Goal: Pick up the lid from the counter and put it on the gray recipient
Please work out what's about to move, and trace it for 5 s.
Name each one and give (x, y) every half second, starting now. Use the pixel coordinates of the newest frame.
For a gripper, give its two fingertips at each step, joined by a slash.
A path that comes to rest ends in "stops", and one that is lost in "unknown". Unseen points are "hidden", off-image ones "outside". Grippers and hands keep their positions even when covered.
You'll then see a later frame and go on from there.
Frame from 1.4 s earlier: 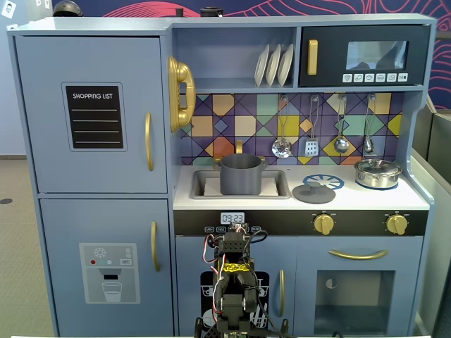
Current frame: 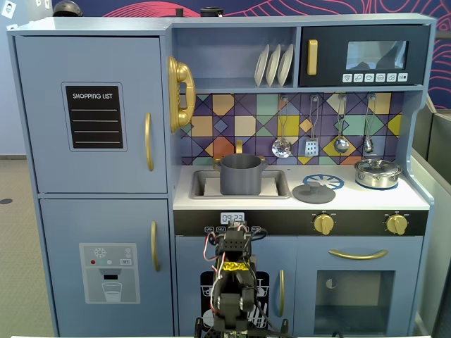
gray lid: (314, 193) (314, 193) (314, 193) (314, 193) (314, 193) (314, 193) (315, 193) (303, 174) (279, 157) (251, 146) (243, 154)
black robot gripper: (239, 255)/(243, 255) (242, 196)/(247, 196) (280, 183)/(295, 184) (292, 185)/(306, 186) (303, 186)/(318, 188) (310, 187)/(322, 188) (310, 185)/(319, 187) (299, 167)/(308, 169) (276, 150)/(285, 151) (247, 139)/(257, 140) (238, 147)/(247, 148)

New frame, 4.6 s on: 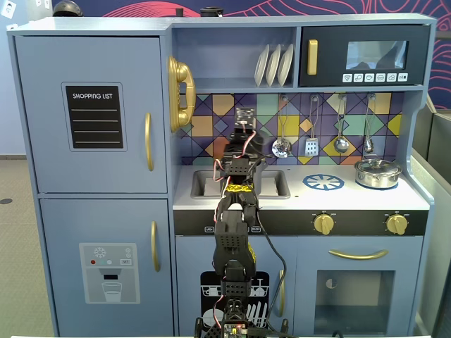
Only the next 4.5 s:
gray lid: (246, 144) (242, 156) stops
black robot gripper: (242, 137)/(251, 138) (237, 150)/(247, 151) (237, 149)/(247, 150) (236, 152)/(246, 153) (236, 154)/(247, 154) (235, 154)/(251, 154) (235, 152)/(250, 153) (237, 214)/(248, 214) (238, 238)/(247, 238) (239, 252)/(246, 253)

